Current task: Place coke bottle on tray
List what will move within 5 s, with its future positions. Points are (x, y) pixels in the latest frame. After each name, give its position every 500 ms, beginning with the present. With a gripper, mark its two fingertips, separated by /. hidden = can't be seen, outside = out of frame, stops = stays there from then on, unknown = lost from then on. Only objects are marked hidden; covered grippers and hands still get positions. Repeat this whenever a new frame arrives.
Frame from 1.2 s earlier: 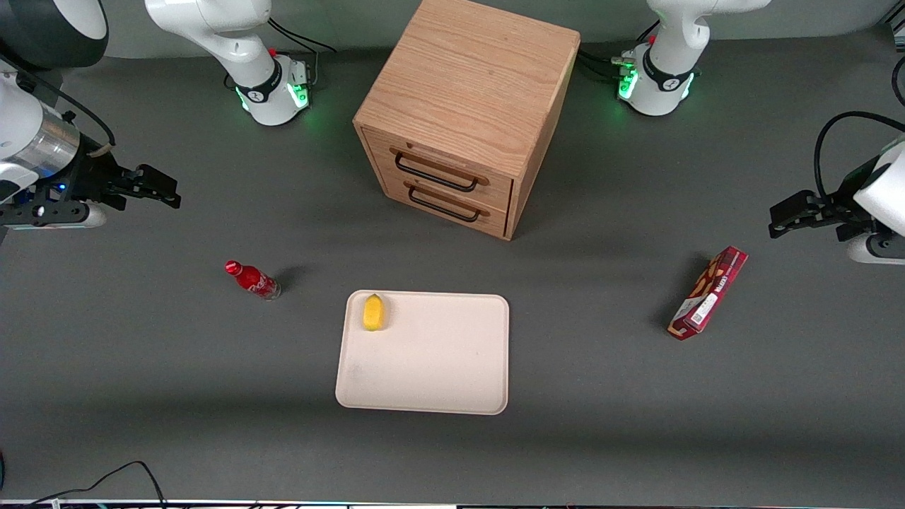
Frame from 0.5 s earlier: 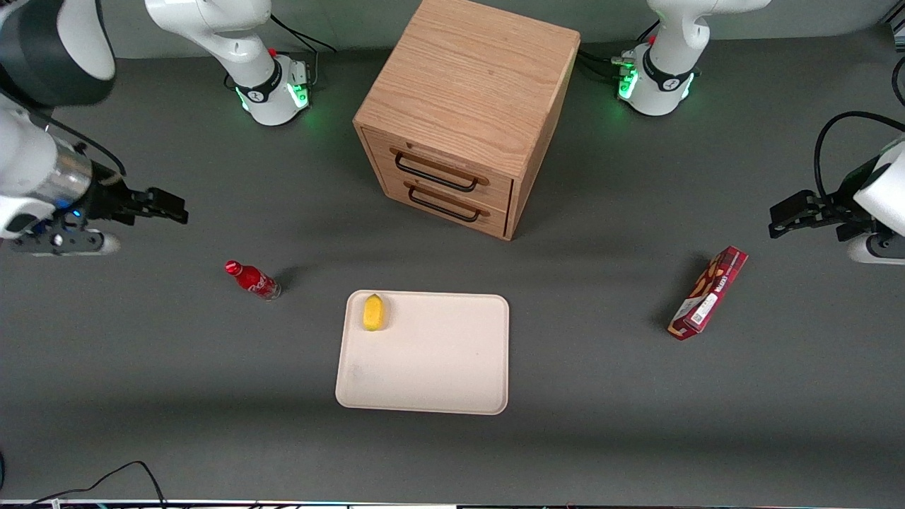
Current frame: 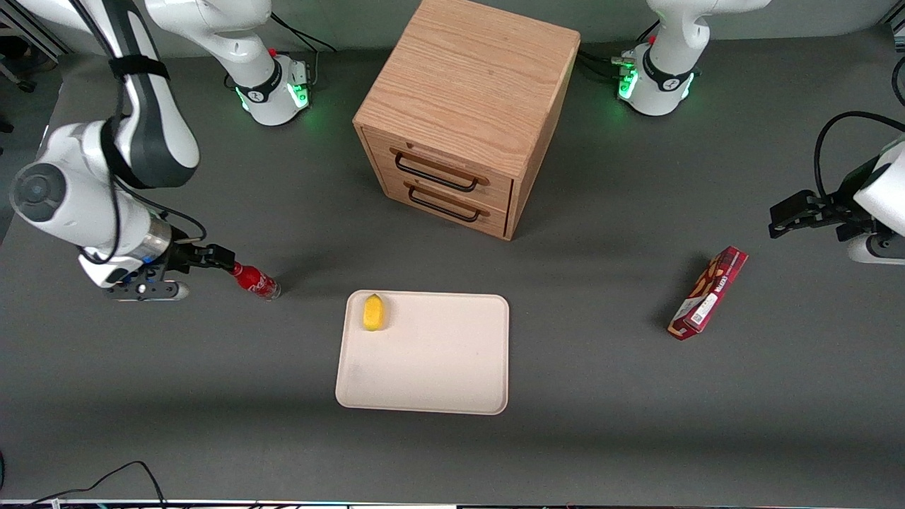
red coke bottle: (254, 280) (254, 280) (252, 277) (226, 254) (149, 199) (235, 285) (295, 329) (352, 367) stops
gripper: (190, 269)/(232, 268) (214, 269)/(252, 267) (226, 269)/(245, 267) (200, 244)/(215, 243) (96, 172)/(116, 171) (194, 271)/(211, 272) (314, 350)/(328, 353) (332, 356)/(346, 359) (313, 350)/(345, 359) (202, 254)/(249, 262) (109, 175)/(159, 177)

